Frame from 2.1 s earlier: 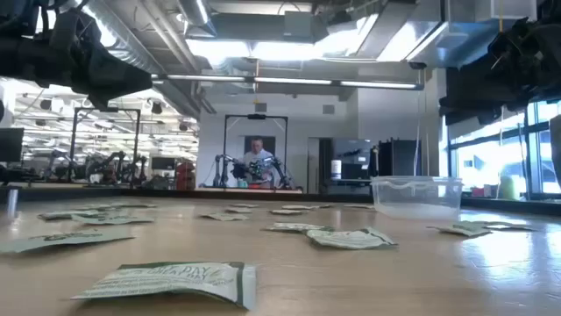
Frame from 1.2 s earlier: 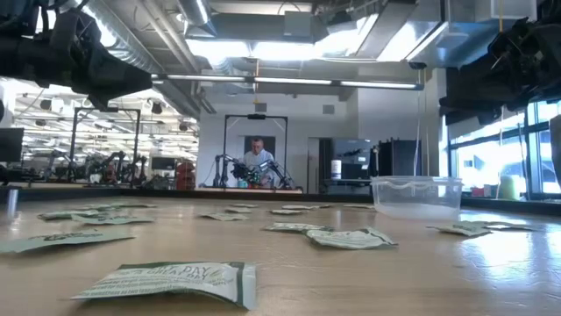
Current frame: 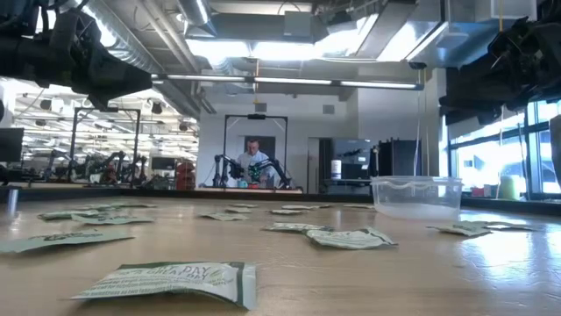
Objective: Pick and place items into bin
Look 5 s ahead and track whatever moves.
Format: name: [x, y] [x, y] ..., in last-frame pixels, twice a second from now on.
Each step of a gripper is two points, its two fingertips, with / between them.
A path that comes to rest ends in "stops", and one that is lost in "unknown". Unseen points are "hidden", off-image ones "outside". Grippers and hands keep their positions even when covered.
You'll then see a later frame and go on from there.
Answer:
robot's right gripper: [445, 92]/[439, 101] [443, 79]/[437, 89] [444, 59]/[437, 69] outside/[412, 5] [479, 61]/[460, 71] [503, 119]/[480, 124] [498, 166]/[491, 165] [509, 197]/[499, 197] [513, 219]/[501, 218] [516, 235]/[502, 230] [514, 232]/[507, 230]

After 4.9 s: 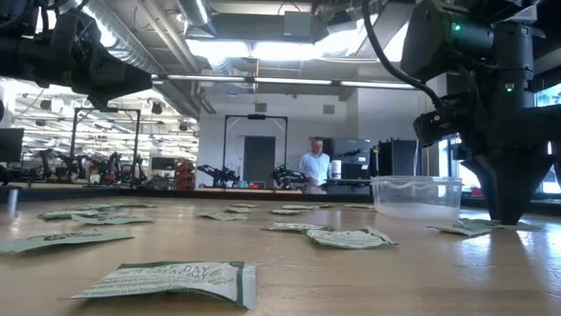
green and white sweetener packet: [500, 225] [501, 221] [470, 169] [422, 136] [414, 170] [416, 194] [417, 209] stops
robot's right gripper: [513, 232]/[504, 229] [512, 225]/[509, 224] [491, 161]/[489, 162] [416, 139]/[416, 140] [425, 175]/[424, 175] [427, 180]/[426, 180] [427, 152]/[422, 153] [441, 105]/[428, 112] [475, 151]/[447, 155] [517, 242]/[454, 227] [484, 232]/[434, 218]

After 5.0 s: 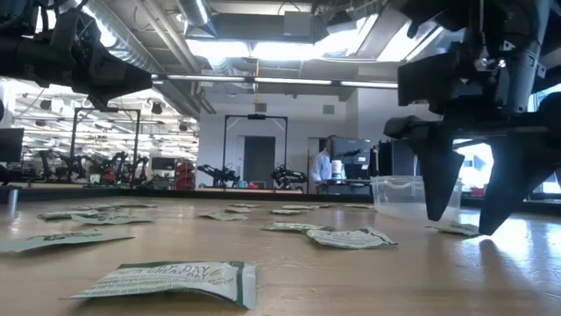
green and white sweetener packet: [460, 229] [460, 227] [465, 226] [464, 226] [463, 226] [461, 226] [462, 225] [466, 228] [472, 228] [478, 206] [422, 129]
robot's right gripper: [484, 232]/[434, 218] [489, 248]/[441, 235] [482, 247]/[451, 239] [482, 247]/[451, 239] [478, 239]/[448, 231] [475, 233]/[445, 226] [471, 202]/[443, 197] [466, 209]/[438, 204] [484, 236]/[456, 230] [472, 219]/[461, 217] [422, 128]/[416, 128]

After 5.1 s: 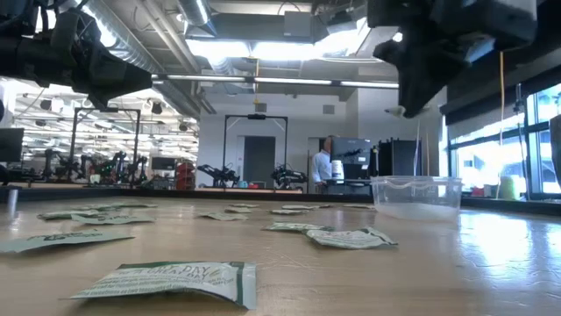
green and white sweetener packet: [408, 111] [416, 161] [415, 179] [417, 208] stops
green and white sweetener packet: hidden hidden hidden hidden hidden hidden hidden hidden [467, 95] [420, 158] [423, 182]
robot's right gripper: [409, 117]/[404, 117] [416, 172]/[412, 170] [412, 180]/[408, 177] [415, 118]/[398, 122] [556, 115]/[499, 124] outside/[554, 224] outside outside [430, 82]/[429, 82] [402, 158]/[401, 158] [397, 169]/[397, 169]

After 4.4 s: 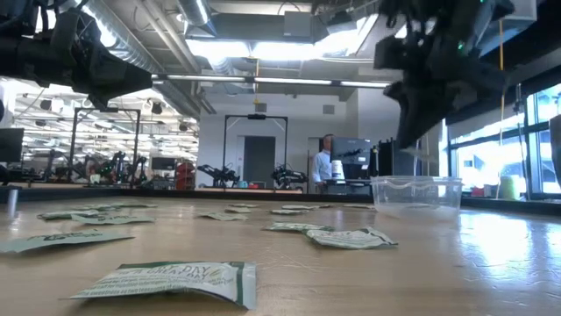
green and white sweetener packet: [419, 154] [422, 178] [425, 201] [426, 206] stops
green and white sweetener packet: [359, 206] [359, 206] [359, 206] [359, 206] [359, 206] [359, 206] [359, 205] [359, 164] [392, 149] [405, 172] [405, 192]
robot's right gripper: [400, 149]/[400, 149] [398, 169]/[398, 169] [391, 152]/[386, 151] [372, 121]/[372, 121] [376, 180]/[376, 179] [373, 206]/[373, 206] [373, 211]/[374, 211] [371, 172]/[371, 172] [411, 134]/[411, 134] [423, 173]/[423, 173] [422, 175]/[421, 175]

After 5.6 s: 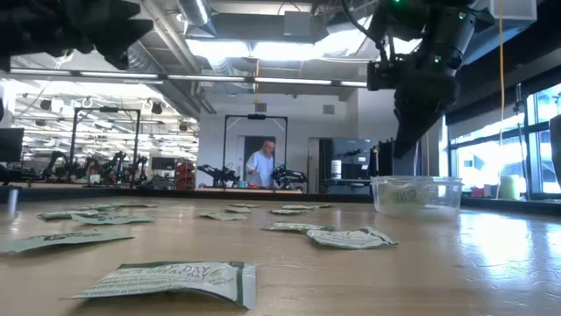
green and white sweetener packet: hidden hidden hidden hidden hidden hidden [163, 90] [211, 76] [276, 53] [284, 34] [288, 25]
robot's left gripper: [153, 25]/[141, 12] [125, 90]/[108, 82] [4, 164]/outside outside outside outside [66, 152]/[66, 152] [241, 55]/[241, 55] [287, 38]/[287, 38] [293, 23]/[293, 23] [298, 6]/[298, 6]
robot's right gripper: [396, 158]/[396, 158] [390, 153]/[391, 154] [390, 153]/[392, 154] [387, 151]/[388, 153] [386, 151]/[388, 152] [386, 151]/[387, 152] [374, 144]/[375, 146] [301, 40]/[298, 50] [295, 43]/[297, 51] [291, 36]/[295, 46] [289, 32]/[293, 43]

